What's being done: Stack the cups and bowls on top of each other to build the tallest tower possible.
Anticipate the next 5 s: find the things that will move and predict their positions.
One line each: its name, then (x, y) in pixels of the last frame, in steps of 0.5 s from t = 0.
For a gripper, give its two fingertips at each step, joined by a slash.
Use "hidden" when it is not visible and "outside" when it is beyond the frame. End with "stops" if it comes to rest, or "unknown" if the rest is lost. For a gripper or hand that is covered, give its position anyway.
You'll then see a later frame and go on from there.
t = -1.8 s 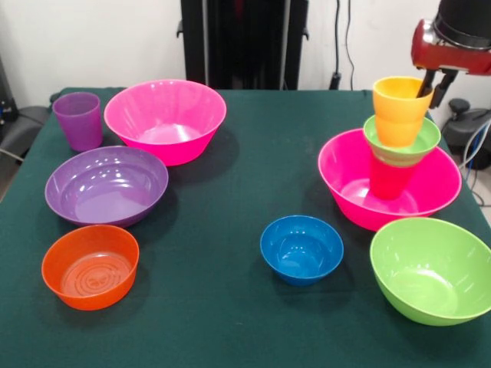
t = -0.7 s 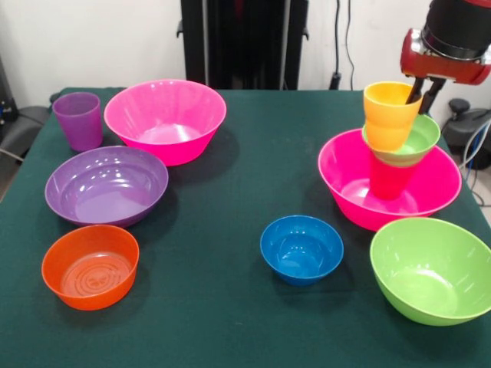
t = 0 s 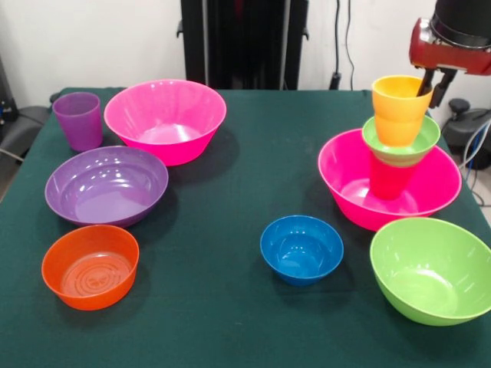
yellow cup: (400, 110) (410, 109) (416, 108) (417, 107) (410, 104) (405, 118) (403, 126) (405, 126) (401, 126) stops
gripper: (431, 108)/(431, 108) (442, 107)/(442, 107) (449, 105)/(449, 105) (445, 105)/(445, 105) (436, 102)/(436, 102) (432, 120)/(432, 120) (430, 132)/(430, 132) (431, 130)/(431, 130) (441, 129)/(426, 127) (449, 127)/(420, 122) (440, 104)/(412, 98)

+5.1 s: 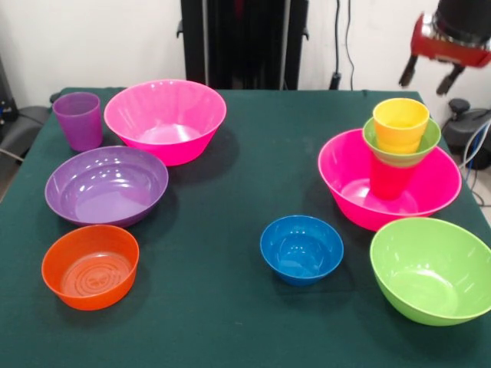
small blue bowl: (302, 250) (302, 250) (302, 250) (302, 250) (302, 250) (302, 250) (302, 250) (302, 250) (302, 250) (296, 244) (280, 243)
gripper: (439, 95)/(412, 88) (447, 45)/(417, 38) (385, 61)/(354, 53) (246, 83)/(220, 72) (201, 81)/(177, 71) (220, 98)/(196, 92) (261, 121)/(235, 118) (287, 164)/(260, 163) (306, 215)/(277, 213) (295, 242)/(265, 238) (276, 255)/(247, 251)

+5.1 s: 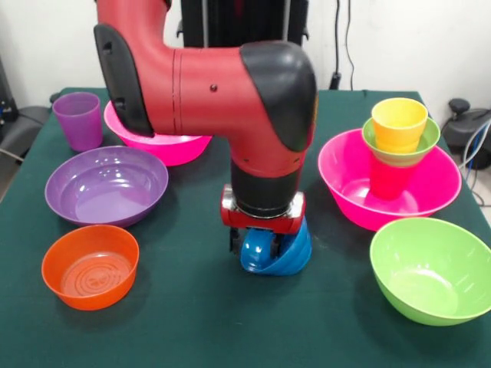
small blue bowl: (277, 243) (275, 237) (286, 244) (294, 246) (308, 217) (302, 169) (337, 149) (412, 110) (447, 75) (443, 63) (447, 47)
gripper: (274, 256)/(246, 252) (266, 259)/(237, 254) (260, 249)/(245, 247) (256, 246)/(256, 246) (271, 220)/(271, 220) (267, 162)/(267, 162) (290, 145)/(290, 145) (363, 116)/(363, 116) (414, 74)/(414, 74) (413, 57)/(413, 57) (401, 51)/(401, 51)

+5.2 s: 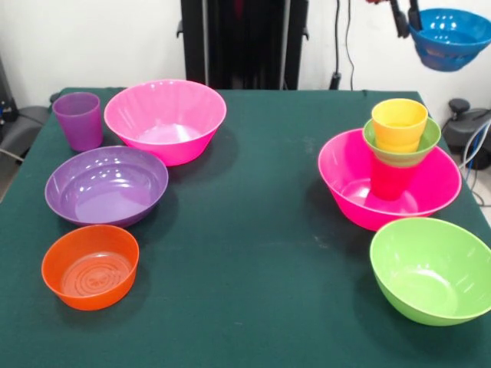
small blue bowl: (450, 39) (450, 45) (430, 58) (418, 73) (413, 85) (408, 89) (407, 92) (408, 94) (405, 97) (397, 100) (396, 100)
gripper: (421, 32)/(421, 32) (410, 45)/(410, 45) (385, 60)/(385, 60) (379, 75)/(379, 75) (375, 85)/(375, 85) (370, 87)/(370, 87) (372, 91)/(372, 91) (374, 94)/(374, 94) (369, 96)/(369, 96) (363, 99)/(363, 99) (365, 98)/(360, 100)

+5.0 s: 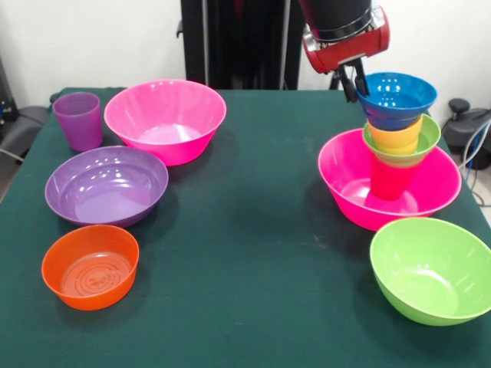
yellow cup: (395, 127) (394, 127) (393, 128) (382, 130) (369, 150) (361, 177) stops
small blue bowl: (396, 100) (393, 101) (390, 101) (366, 106) (305, 144) (240, 194) stops
small green bowl: (401, 140) (401, 140) (401, 139) (393, 137) (382, 152) (372, 176) stops
red cup: (393, 172) (393, 172) (393, 172) (390, 171) (392, 174) (398, 181) stops
gripper: (362, 99)/(362, 99) (377, 94)/(348, 104) (379, 95)/(351, 105) (379, 77)/(349, 87) (384, 70)/(354, 79) (391, 69)/(361, 79) (391, 69)/(361, 79) (391, 91)/(362, 100) (395, 111)/(367, 121) (394, 122)/(367, 132) (386, 143)/(360, 153)

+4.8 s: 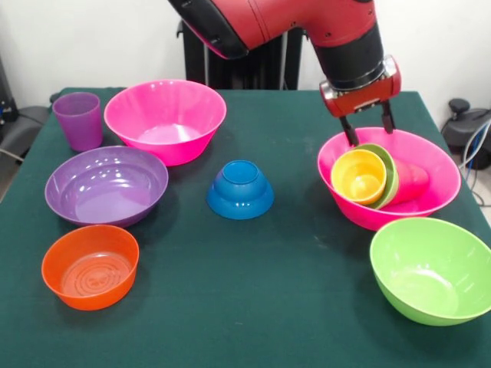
yellow cup: (358, 176) (358, 176) (358, 176) (359, 170) (357, 164) (345, 135) (335, 114) (314, 114) (306, 111) (298, 108) (273, 114)
small green bowl: (371, 176) (371, 176) (371, 175) (371, 168) (370, 163) (363, 136) (354, 119) (331, 125) (320, 127) (308, 127) (281, 133)
red cup: (399, 181) (399, 181) (400, 181) (404, 180) (401, 176) (382, 156) (365, 143) (344, 154) (332, 157) (318, 160) (289, 168)
large hot pink bowl: (389, 178) (389, 178) (389, 178) (392, 176) (393, 176) (393, 175) (391, 171) (387, 169) (371, 163) (357, 164) (331, 176)
gripper: (390, 133)/(363, 142) (389, 146)/(362, 155) (402, 151)/(376, 161) (409, 162)/(400, 165) (410, 162)/(404, 165) (402, 143)/(396, 145) (387, 123)/(383, 124) (368, 135)/(363, 135) (359, 147)/(354, 146) (347, 141)/(342, 140) (324, 149)/(320, 148)

